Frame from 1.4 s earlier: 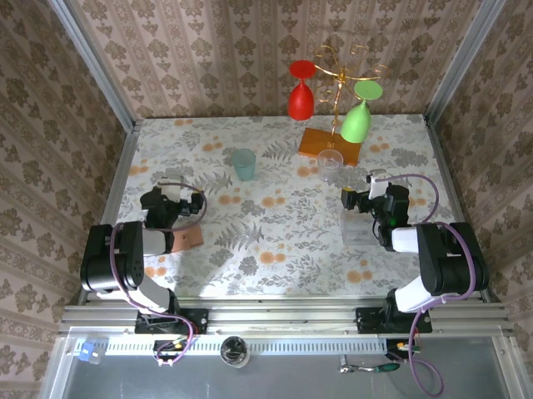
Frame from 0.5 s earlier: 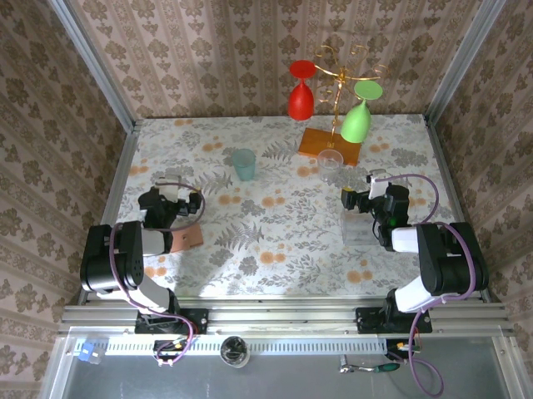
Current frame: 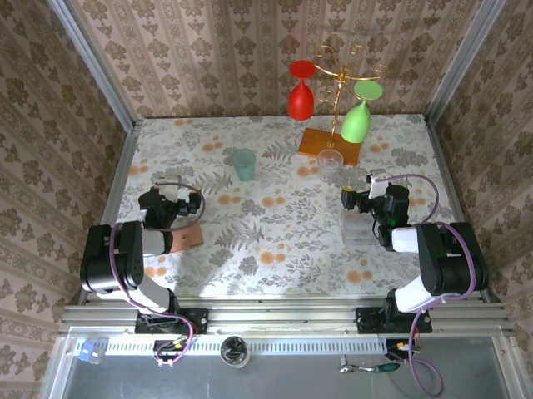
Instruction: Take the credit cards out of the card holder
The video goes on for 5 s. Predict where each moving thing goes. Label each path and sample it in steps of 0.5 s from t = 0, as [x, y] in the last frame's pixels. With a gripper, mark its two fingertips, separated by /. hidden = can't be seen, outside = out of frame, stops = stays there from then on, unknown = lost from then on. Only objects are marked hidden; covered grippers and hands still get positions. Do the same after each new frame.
clear plastic tray: [361, 226] [361, 226] [361, 226] [361, 226] [361, 226] [361, 226] [361, 226] [359, 223] [356, 221] [338, 213] [309, 202]
robot's left gripper: [168, 185]/[195, 189] [166, 181]/[195, 184] [168, 171]/[198, 175] [163, 168]/[194, 168] [166, 179]/[194, 178] [170, 183]/[197, 181] [170, 183]/[197, 181] [170, 183]/[197, 181] [170, 182]/[197, 181] [169, 182]/[197, 180] [169, 178]/[197, 178]
robot's right gripper: [346, 187]/[372, 182] [346, 187]/[373, 182] [350, 178]/[377, 174] [364, 190]/[384, 194] [373, 204]/[386, 207] [373, 208]/[381, 209] [374, 204]/[379, 206] [375, 206]/[378, 207] [377, 206]/[377, 206] [352, 194]/[352, 194] [308, 177]/[308, 177]

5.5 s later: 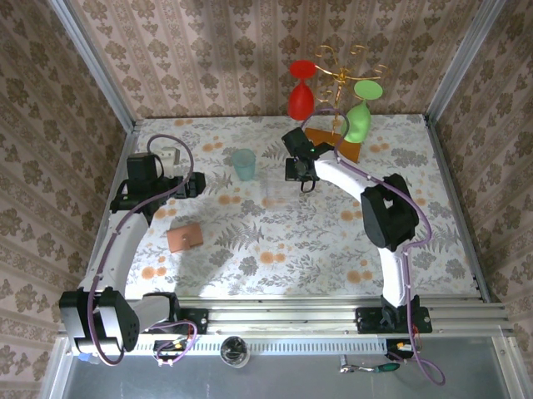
tan leather card holder: [185, 237] [185, 237] [185, 237] [185, 237] [186, 237] [186, 238] [196, 243] [205, 249] [209, 248] [224, 243] [239, 239]
robot's left gripper: [172, 178]/[201, 178] [172, 178]/[201, 178] [173, 178]/[201, 178] [172, 179]/[201, 179] [175, 210]/[200, 200] [181, 226]/[204, 214] [185, 239]/[211, 228] [192, 248]/[219, 242] [193, 253]/[219, 250] [199, 248]/[221, 247] [233, 237]/[256, 239]
robot's right gripper: [299, 173]/[299, 173] [297, 174]/[298, 175] [296, 173]/[299, 173] [296, 171]/[300, 171] [296, 174]/[302, 174] [297, 182]/[303, 183] [296, 181]/[303, 182] [297, 184]/[304, 185] [298, 186]/[305, 186] [299, 186]/[306, 187] [307, 190]/[314, 191]

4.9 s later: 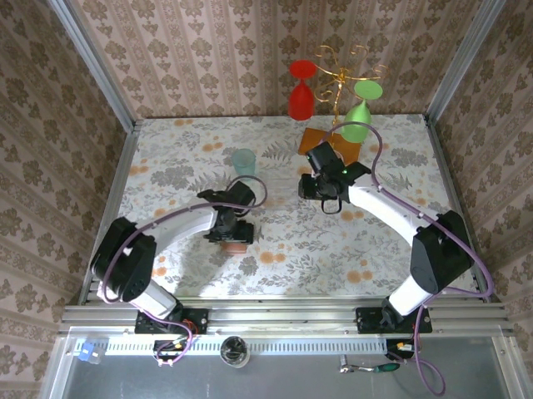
tan leather card holder: [236, 239] [251, 241] [267, 244] [273, 245] stops
robot's left gripper: [223, 238]/[245, 240] [257, 243]/[280, 245] [260, 247]/[285, 247] [262, 244]/[284, 243] [240, 237]/[258, 231] [230, 239]/[243, 232] [232, 238]/[244, 232] [236, 237]/[247, 231] [257, 238]/[262, 235] [266, 240]/[266, 240] [266, 241]/[266, 241]
robot's right gripper: [304, 189]/[311, 190] [312, 190]/[318, 191] [311, 191]/[317, 192] [310, 196]/[317, 197] [293, 221]/[300, 222] [276, 239]/[283, 239] [275, 243]/[283, 243] [273, 244]/[281, 244] [277, 243]/[282, 244] [279, 243]/[281, 243] [285, 241]/[288, 241]

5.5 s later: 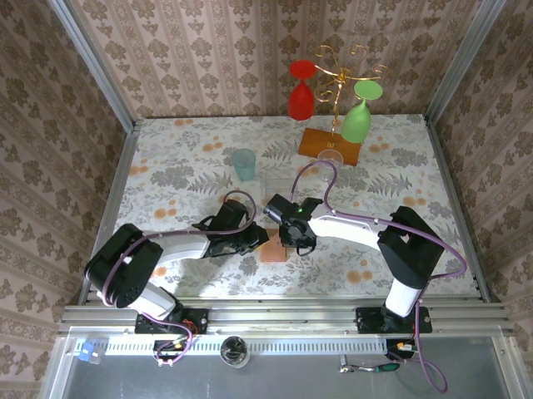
tan leather card holder: [273, 245] [273, 245] [273, 245] [275, 244] [279, 243] [284, 239] [280, 233] [275, 235] [280, 237] stops
robot's left gripper: [266, 241]/[268, 239] [263, 239]/[267, 236] [259, 235]/[263, 232] [257, 232]/[261, 229] [253, 234]/[258, 231] [249, 232]/[254, 229] [242, 232]/[247, 229] [244, 236]/[247, 233] [256, 238]/[256, 238] stops
robot's right gripper: [292, 240]/[298, 241] [289, 242]/[295, 242] [287, 244]/[291, 244] [289, 244]/[291, 244] [296, 237]/[297, 237] [297, 232]/[298, 232] [285, 225]/[287, 225] [289, 227]/[291, 227] [308, 233]/[309, 233] [308, 232]/[309, 232] [308, 237]/[309, 237]

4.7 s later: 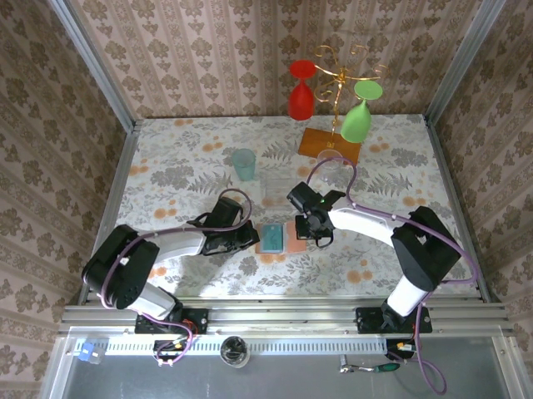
robot's right gripper: [308, 233]/[308, 233] [309, 238]/[309, 238] [309, 238]/[314, 237] [319, 235]/[328, 234] [319, 235]/[329, 235] [320, 231]/[331, 231] [308, 225]/[318, 225] [279, 225]/[288, 227] [275, 234]/[282, 236] stops

